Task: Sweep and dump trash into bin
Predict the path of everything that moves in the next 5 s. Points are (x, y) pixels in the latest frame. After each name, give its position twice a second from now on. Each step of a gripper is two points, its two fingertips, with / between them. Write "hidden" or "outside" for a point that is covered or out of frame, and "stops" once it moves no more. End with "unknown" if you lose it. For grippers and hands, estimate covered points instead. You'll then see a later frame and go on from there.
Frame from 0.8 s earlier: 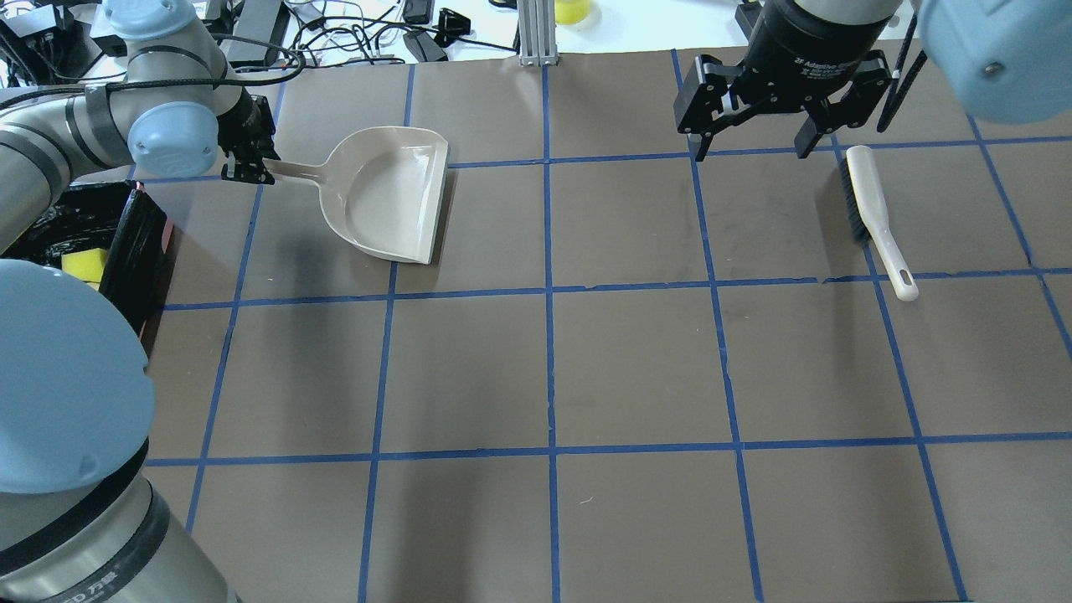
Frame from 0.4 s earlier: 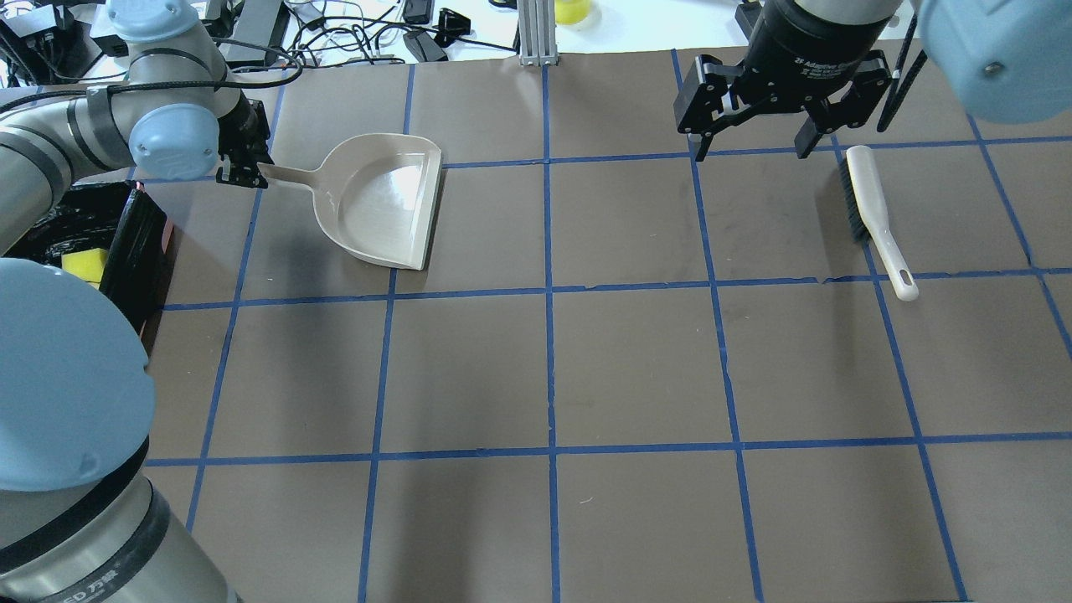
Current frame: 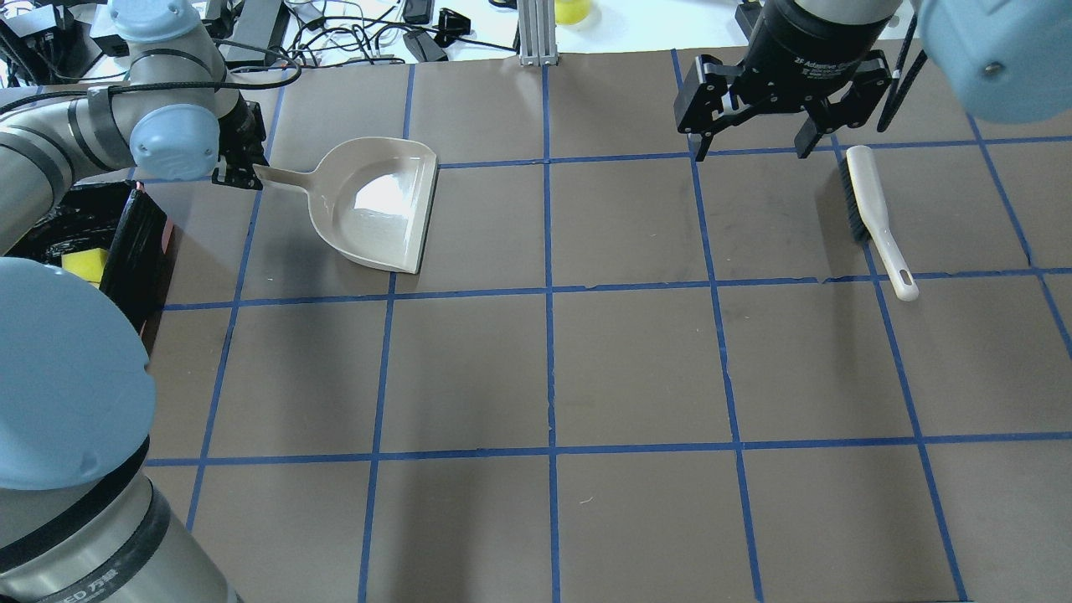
robot's left gripper: (257, 188)/(263, 171) (258, 191)/(263, 173) (258, 192)/(262, 175) (258, 197)/(262, 180) (258, 205)/(263, 187) (244, 208)/(253, 180) (222, 180)/(236, 144) (183, 147)/(231, 101) (213, 144)/(278, 111) (245, 143)/(316, 113) (240, 180)/(317, 157)

